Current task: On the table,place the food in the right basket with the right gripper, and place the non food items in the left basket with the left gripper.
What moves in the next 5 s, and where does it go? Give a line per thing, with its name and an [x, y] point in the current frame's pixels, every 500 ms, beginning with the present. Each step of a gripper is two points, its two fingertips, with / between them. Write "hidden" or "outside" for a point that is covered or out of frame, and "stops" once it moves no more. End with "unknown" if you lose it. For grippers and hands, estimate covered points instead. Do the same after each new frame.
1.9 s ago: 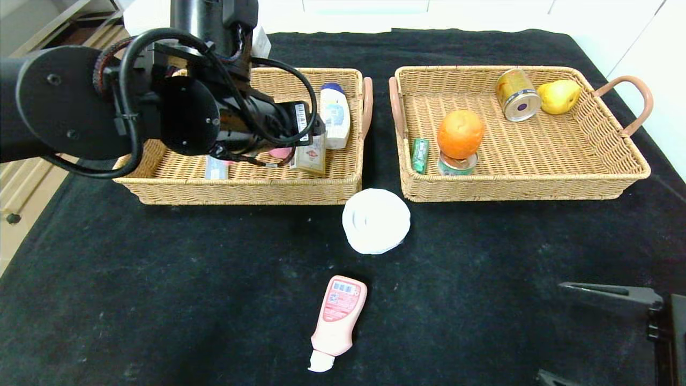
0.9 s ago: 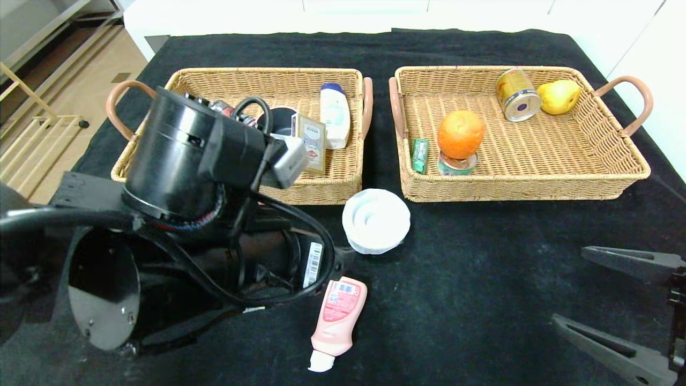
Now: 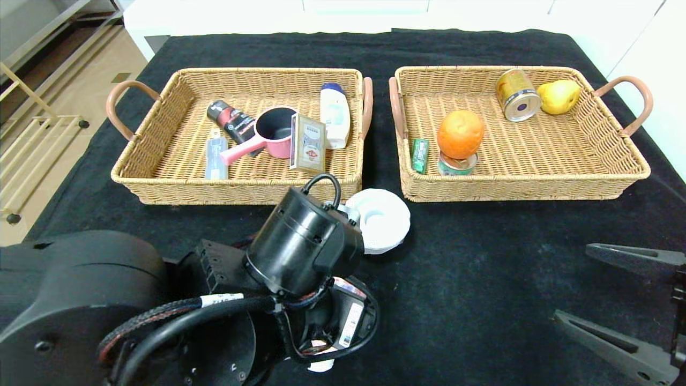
pink bottle with white cap: [338, 320] [338, 320] [337, 320] [337, 320] [335, 319] [330, 316] [306, 272] [269, 203] [249, 142] [255, 118] [261, 122]
robot's left gripper: [310, 278]/[372, 306] [311, 280]/[372, 308] [311, 284]/[371, 312] [325, 291]/[358, 307] [328, 292]/[357, 306] [322, 288]/[352, 301] [295, 243]/[328, 252] [247, 177]/[280, 179] [229, 123]/[261, 123] [239, 104]/[269, 104] [243, 109]/[272, 109]

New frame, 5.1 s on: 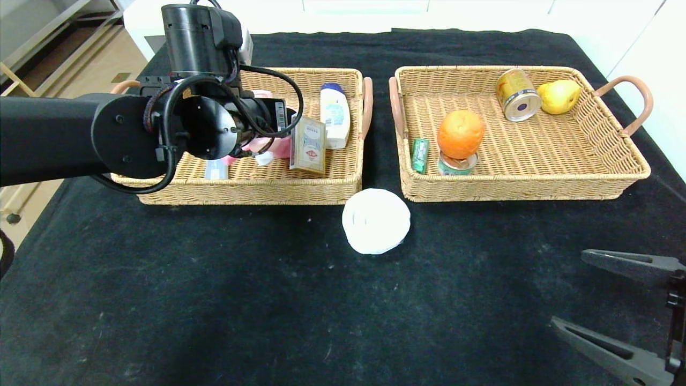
pink bottle with white cap: [263, 124] hidden hidden hidden hidden [268, 149] stops
pink cup with long handle: [270, 135] [275, 126] [279, 116] [283, 108] stops
robot's left gripper: [245, 111]/[273, 111] [238, 112]/[282, 112] [235, 117]/[288, 118] [275, 146]/[336, 149] [298, 184]/[363, 184] [315, 209]/[377, 209] [320, 217]/[379, 218] [319, 217]/[376, 219] [337, 220]/[358, 221] [341, 222]/[352, 222] [341, 223]/[351, 223]

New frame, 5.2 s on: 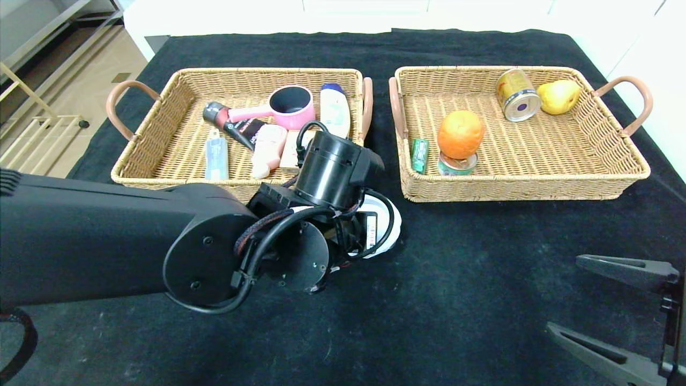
white round bowl: [369, 224] [370, 222] [366, 213] [337, 170] [320, 145] [312, 134] [307, 129] [307, 140] [307, 150] [308, 157] [308, 157]
robot's left gripper: [339, 222]/[350, 222] [339, 215]/[342, 215] [331, 208]/[335, 208] [296, 157]/[300, 157] [275, 121]/[279, 121] [276, 119]/[280, 119] [269, 122]/[288, 121] [258, 124]/[301, 121] [253, 131]/[305, 129] [234, 168]/[296, 171] [150, 215]/[225, 218]
robot's right gripper: [553, 325]/[582, 261] [553, 326]/[581, 262] [553, 326]/[581, 262] [552, 327]/[581, 263] [553, 325]/[582, 261] [554, 324]/[583, 259] [555, 322]/[584, 258] [556, 323]/[585, 259] [560, 321]/[589, 256] [566, 301]/[599, 243] [598, 259]/[636, 212]

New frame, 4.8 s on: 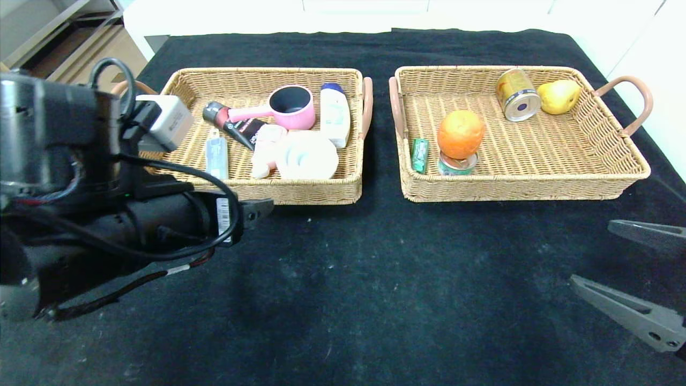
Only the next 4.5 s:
robot's left gripper: [191, 201]/[260, 205] [80, 220]/[166, 221] outside/[44, 244] outside outside outside outside outside stops
robot's right gripper: [580, 276]/[617, 224] [637, 276]/[676, 229] outside outside outside outside outside outside outside outside

